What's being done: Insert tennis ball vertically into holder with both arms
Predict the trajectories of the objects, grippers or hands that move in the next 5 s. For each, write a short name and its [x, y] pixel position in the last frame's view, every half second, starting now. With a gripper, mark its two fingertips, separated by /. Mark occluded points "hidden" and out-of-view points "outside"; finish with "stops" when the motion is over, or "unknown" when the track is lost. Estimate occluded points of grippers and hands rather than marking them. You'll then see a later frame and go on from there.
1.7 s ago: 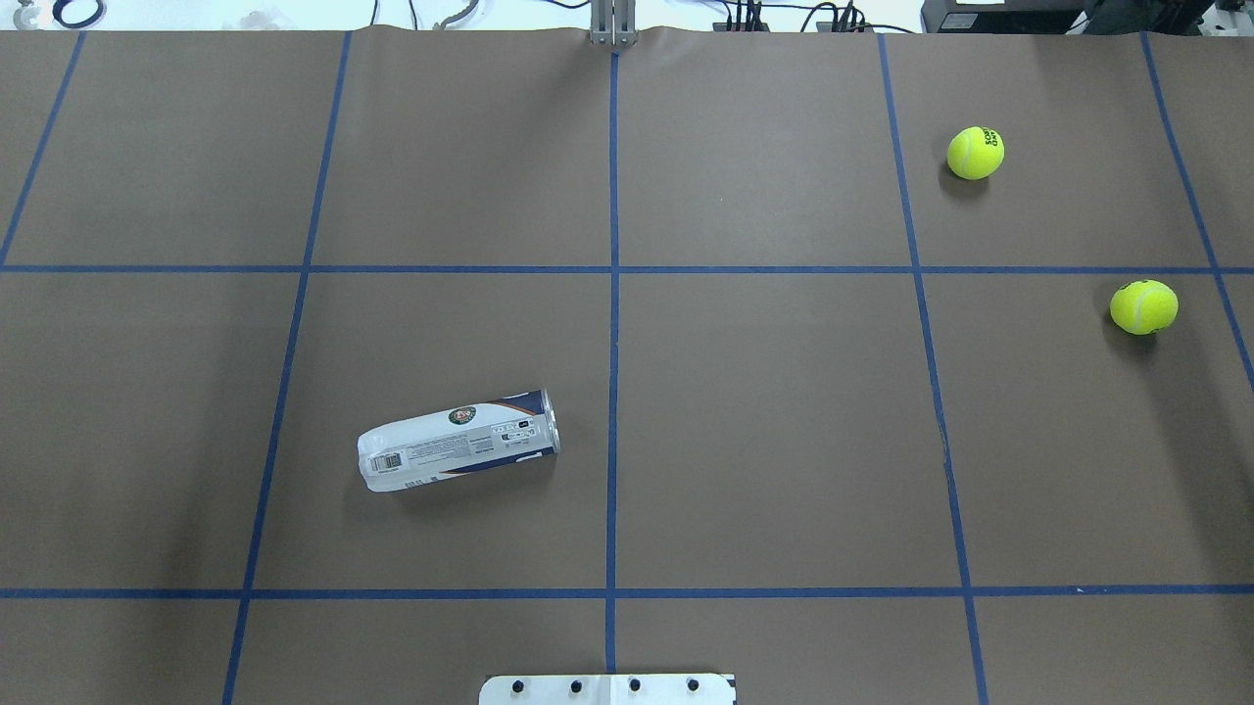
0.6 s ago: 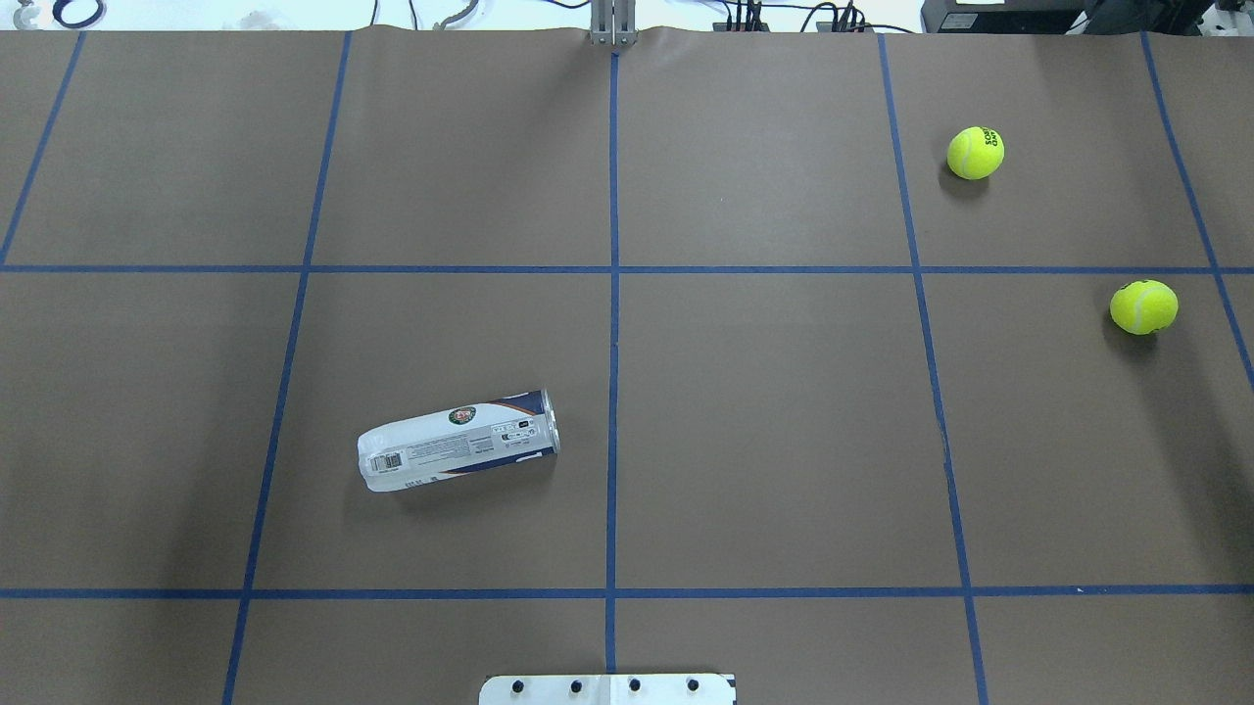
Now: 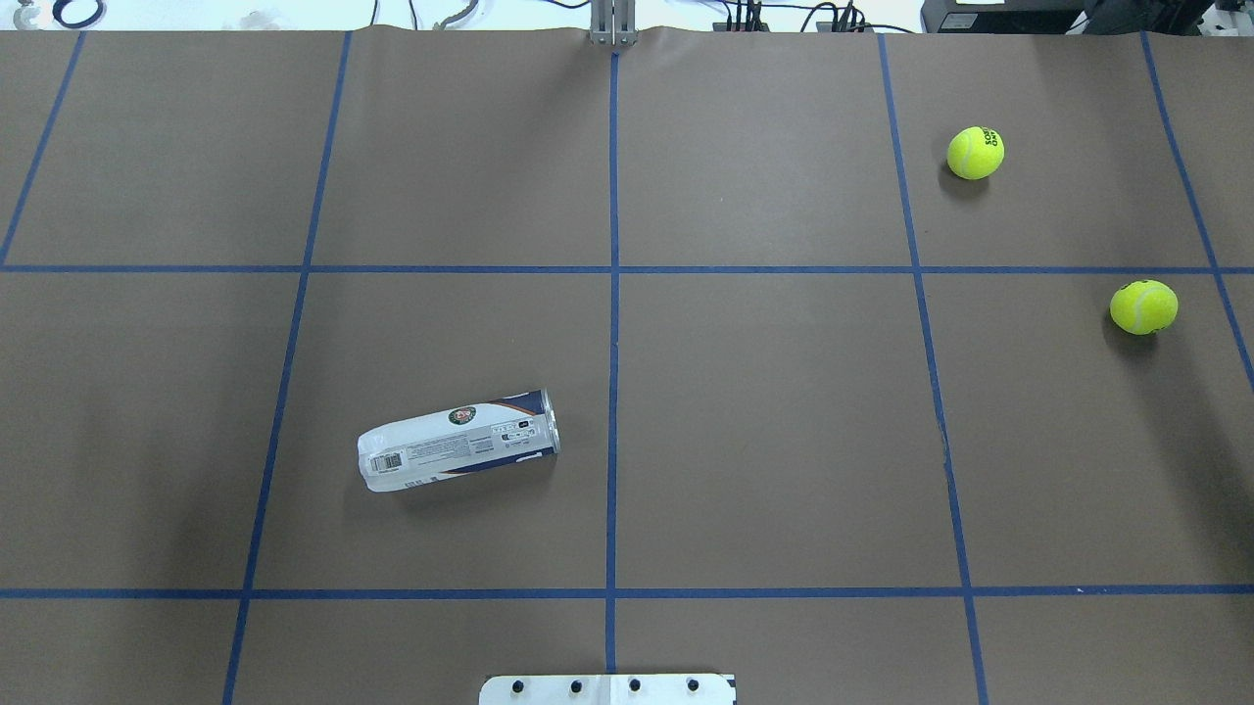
robot's left gripper: outside outside outside [85, 113]/[120, 177] [257, 168]/[282, 229] [382, 243]/[403, 304] [458, 274]/[477, 341] [496, 315]/[512, 387] [521, 362]/[534, 437] [532, 385]/[543, 460] [532, 389]/[544, 462]

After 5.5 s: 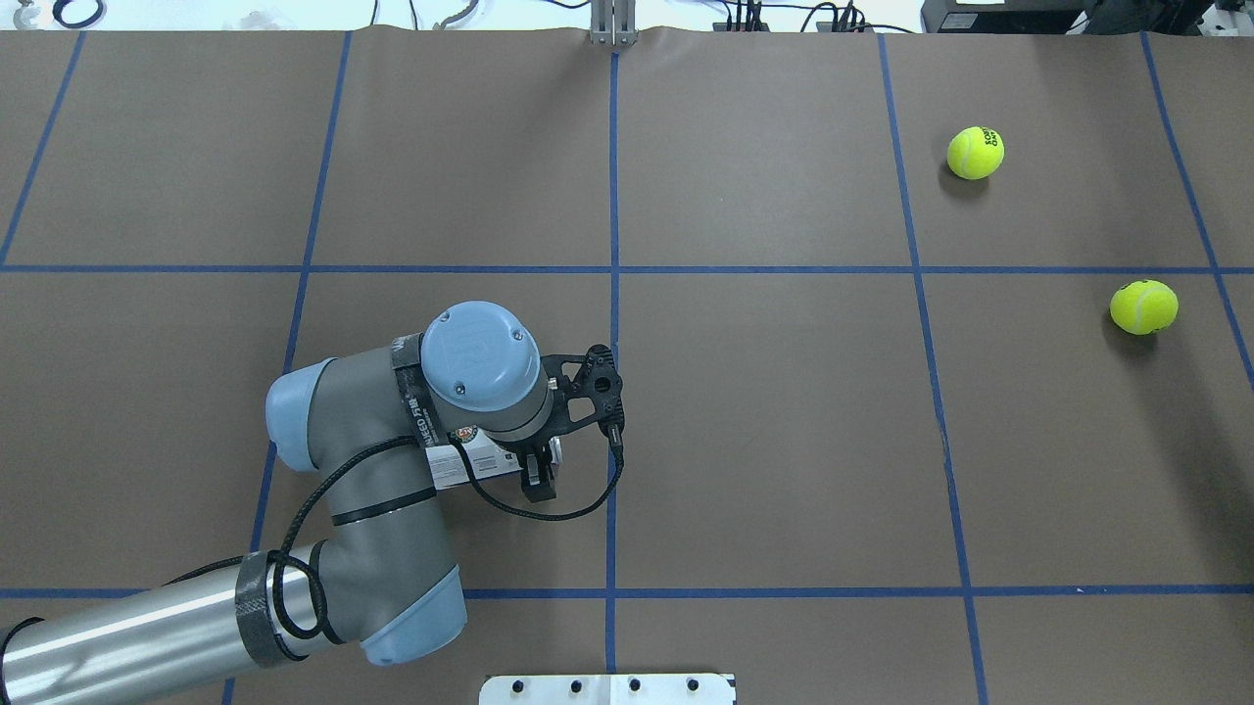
white tennis ball can: [458, 441] [462, 442] [462, 444] [480, 439] [535, 394] [596, 333] [653, 285] [656, 244] [618, 220] [613, 242] [607, 256]
robot's left gripper: [532, 403]/[543, 474] [532, 409]/[542, 479] [535, 413]/[544, 478] [550, 408]/[559, 465] [607, 342]/[624, 404] [657, 258]/[677, 325] [710, 211]/[733, 283] [694, 165]/[719, 235] [613, 138]/[645, 196] [605, 198]/[643, 246] [598, 194]/[637, 241]

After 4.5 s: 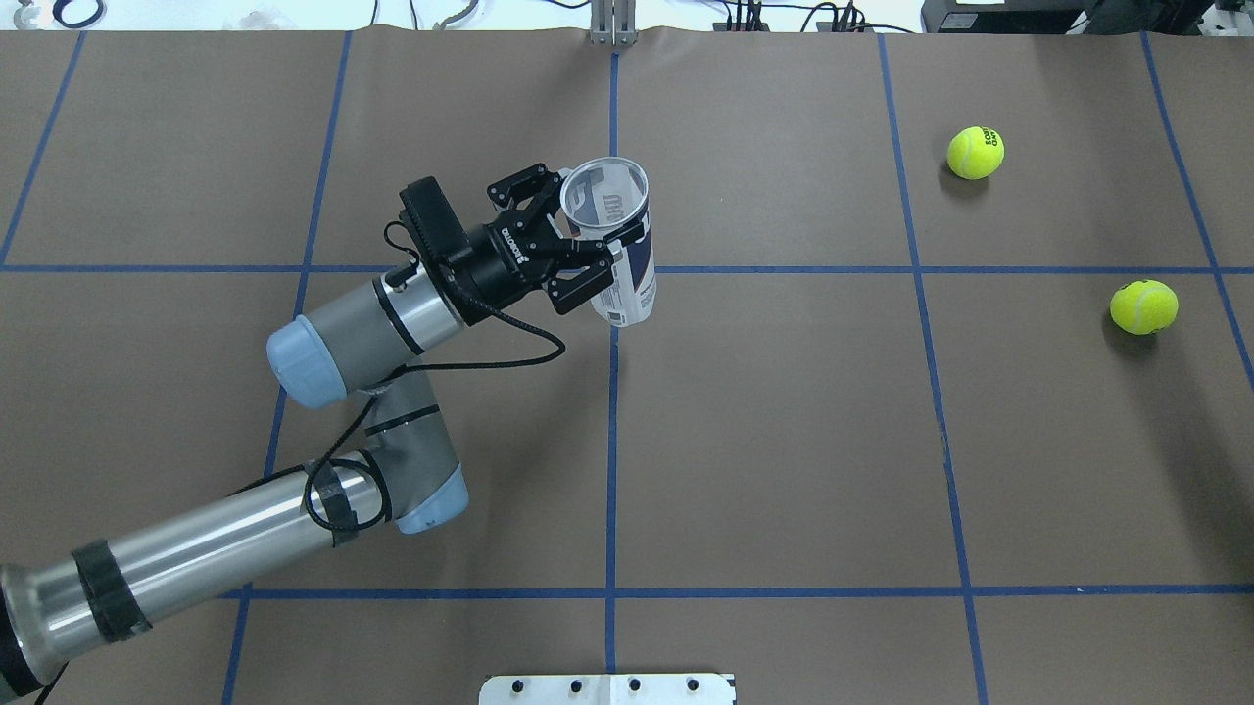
white tennis ball can: [613, 243] [606, 257] [604, 263] stops
yellow tennis ball: [1144, 307] [1144, 307] [1144, 307] [1144, 307] [1144, 307] [1144, 307] [1144, 307] [1144, 307] [1144, 307] [1147, 306] [1105, 272]
robot's right gripper: outside outside outside outside outside outside [1190, 267]/outside [1143, 286]/[1210, 283] [1117, 303]/[1185, 296] [1113, 314]/[1174, 306] [1087, 288]/[1135, 282]

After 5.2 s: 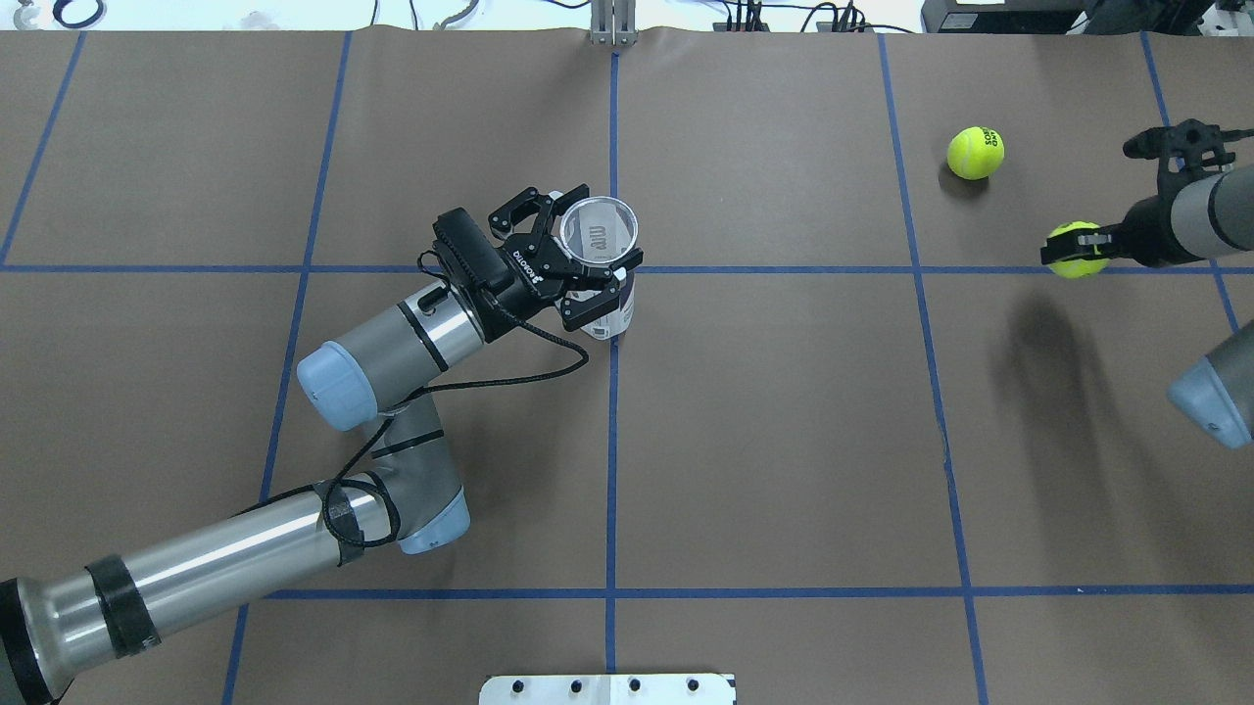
yellow tennis ball: [1076, 249] [966, 203] [841, 174] [709, 171] [615, 180] [597, 201] [600, 244] [586, 319] stops
robot's right gripper: [1046, 258]/[1093, 255] [935, 196]/[980, 206] [804, 169]/[857, 189] [666, 168]/[728, 195] [572, 171]/[633, 199] [560, 196]/[619, 222] [558, 199]/[635, 231] [561, 202]/[644, 235] [599, 210]/[685, 238] [651, 173]/[740, 198] [753, 133]/[844, 147]

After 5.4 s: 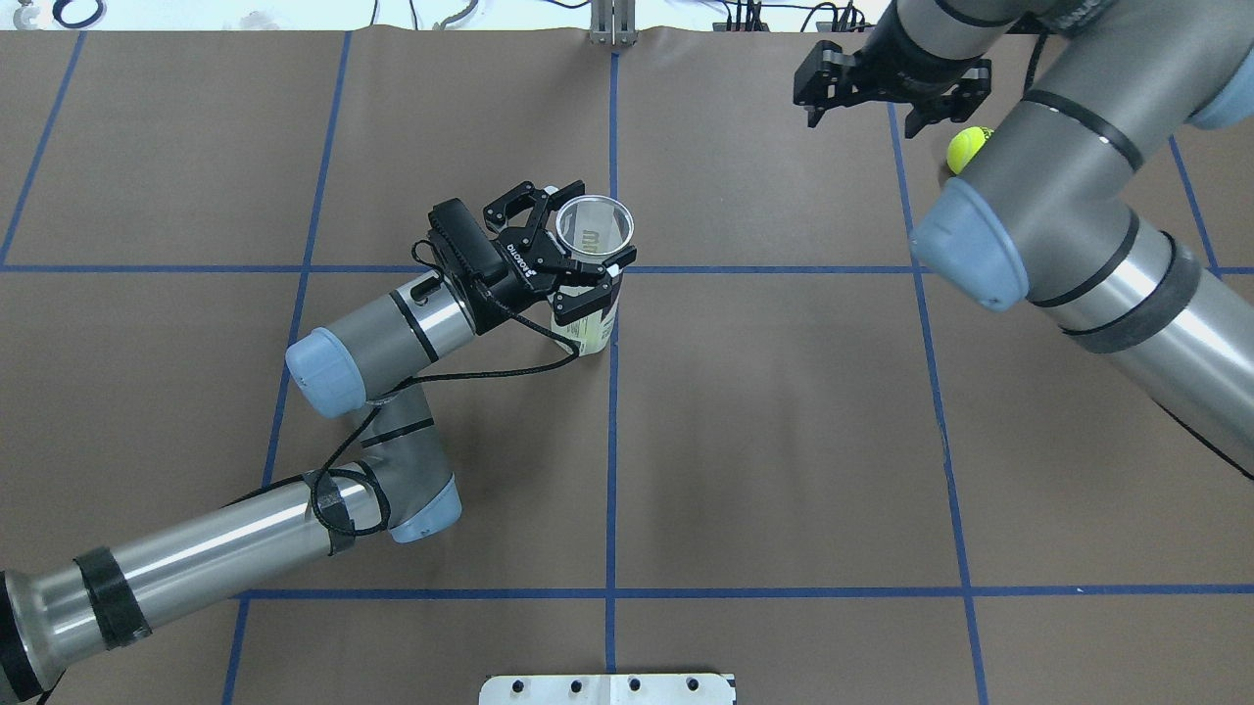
yellow tennis ball with logo: [976, 153] [976, 153] [976, 153] [976, 153] [976, 153] [976, 153] [976, 153] [976, 153] [971, 150] [924, 115] [876, 80]
robot's left gripper: [584, 189]/[631, 249] [569, 200]/[615, 261] [566, 213]/[611, 274] [566, 235]/[605, 299] stops
robot's right gripper: [843, 115]/[931, 122] [934, 95]/[1022, 95] [988, 91]/[1076, 86] [1028, 89]/[1110, 81] [1025, 97]/[1097, 90] [983, 123]/[1048, 119] [962, 145]/[1025, 140] [945, 148]/[1008, 141] [943, 171]/[993, 164] [928, 140]/[974, 136] [846, 90]/[892, 95]

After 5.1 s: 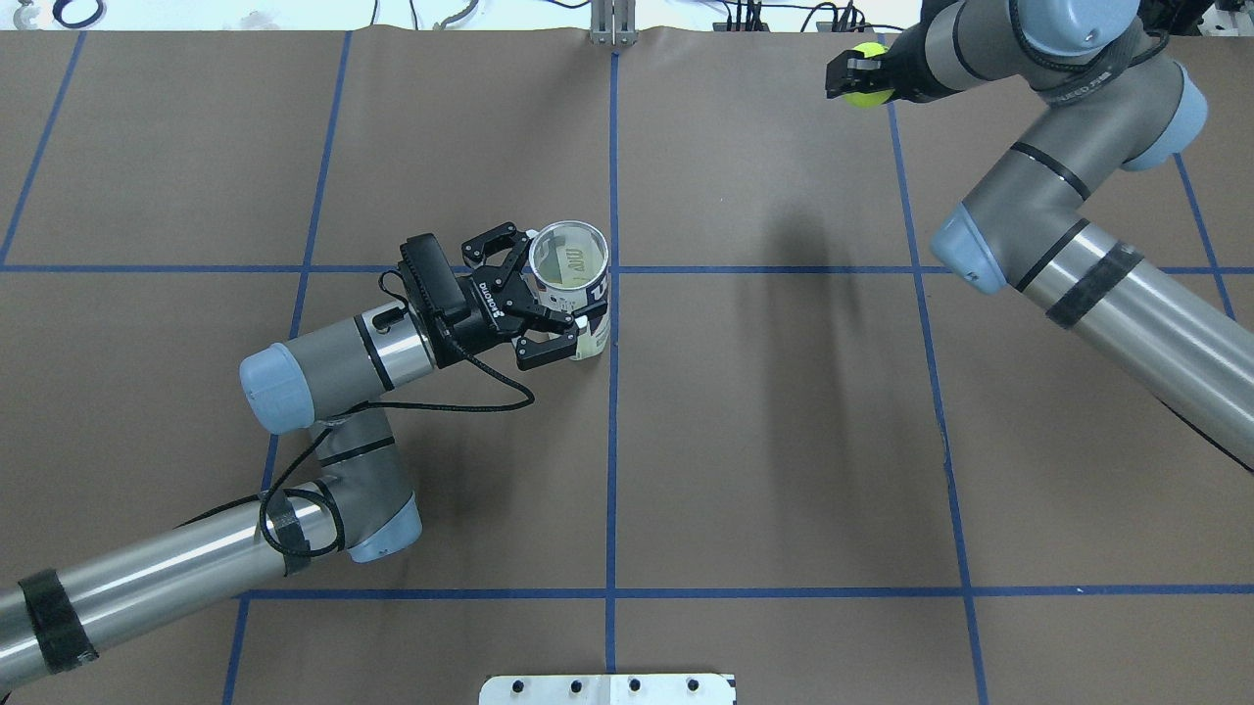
yellow tennis ball with logo: [868, 74] [758, 122] [650, 169] [626, 199] [602, 230] [578, 260] [576, 281] [576, 293] stops
robot's left gripper: [567, 236]/[605, 301] [572, 236]/[610, 302] [574, 237]/[612, 303] [573, 237]/[612, 303] [573, 239]/[611, 304] [574, 240]/[612, 305] [575, 239]/[614, 305] [577, 224]/[616, 292] [574, 198]/[615, 268] [520, 161]/[557, 232] [391, 102]/[423, 171]
robot's right gripper: [824, 92]/[871, 97] [700, 133]/[752, 134] [612, 192]/[674, 188] [564, 246]/[631, 236] [542, 262]/[611, 251] [514, 259]/[609, 244] [521, 246]/[617, 231] [638, 139]/[734, 130] [880, 84]/[964, 60] [1127, 115]/[1206, 89] outside

